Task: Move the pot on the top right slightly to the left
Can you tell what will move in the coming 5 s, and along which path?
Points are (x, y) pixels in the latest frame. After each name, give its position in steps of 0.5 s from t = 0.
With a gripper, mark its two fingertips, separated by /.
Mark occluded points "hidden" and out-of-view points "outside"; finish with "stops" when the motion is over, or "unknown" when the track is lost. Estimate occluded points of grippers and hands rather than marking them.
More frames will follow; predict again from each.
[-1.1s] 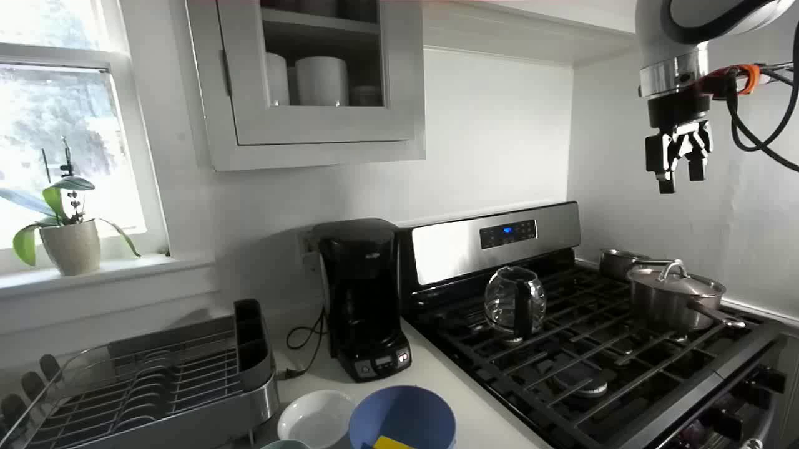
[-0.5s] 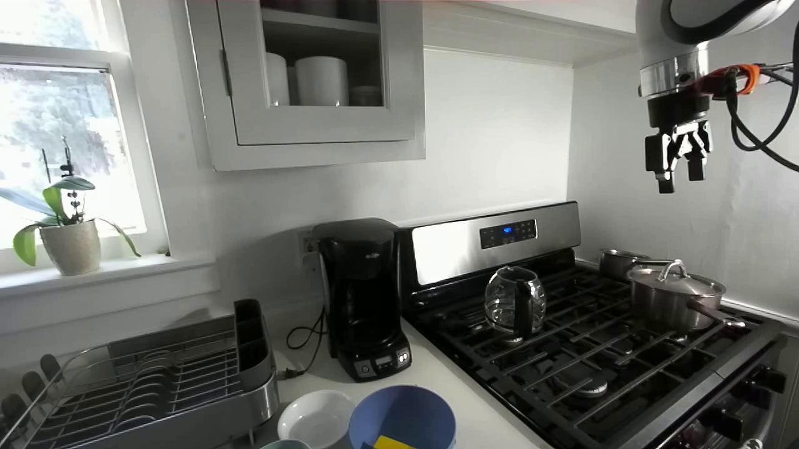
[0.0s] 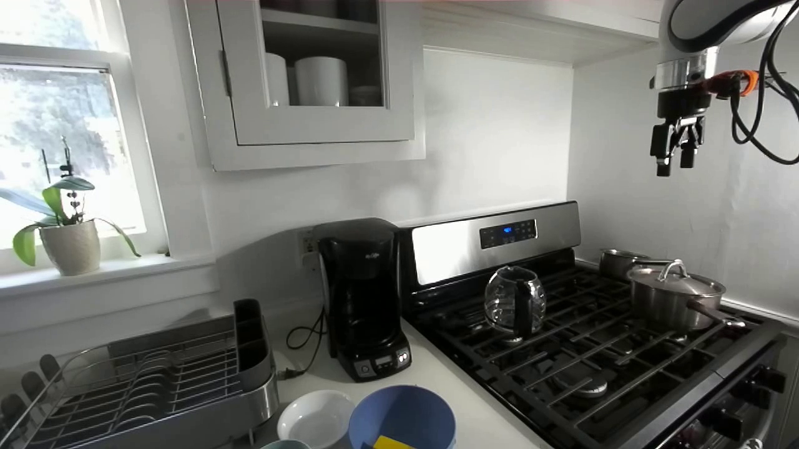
gripper: (687, 167)/(665, 176) (667, 173)/(648, 180) (664, 185)/(644, 190) (662, 185)/(642, 190) (649, 204)/(628, 210) (641, 222)/(621, 228) (634, 235)/(612, 242) (631, 244)/(609, 250) (627, 251)/(607, 258) (620, 257)/(610, 261) (613, 259)/(611, 260)

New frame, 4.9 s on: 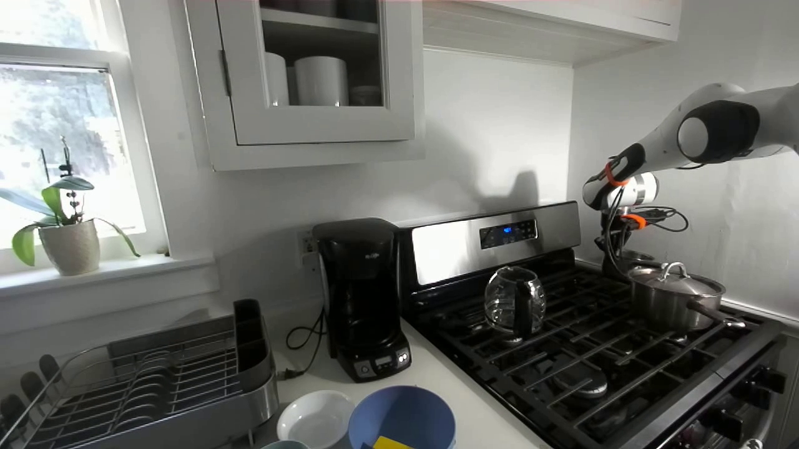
small steel saucepan: (627, 266) (630, 263) (639, 257) (629, 238) (608, 242) (602, 250) (599, 262) (598, 270) (599, 276) stops
gripper: (613, 259)/(611, 260) (613, 258)/(612, 259) (620, 251)/(618, 251) (611, 229)/(608, 230) (583, 231)/(581, 232) (582, 234)/(579, 235) (575, 255)/(573, 255) (578, 267)/(576, 267) (579, 267)/(573, 268) (587, 253)/(565, 257) (595, 222)/(569, 232)

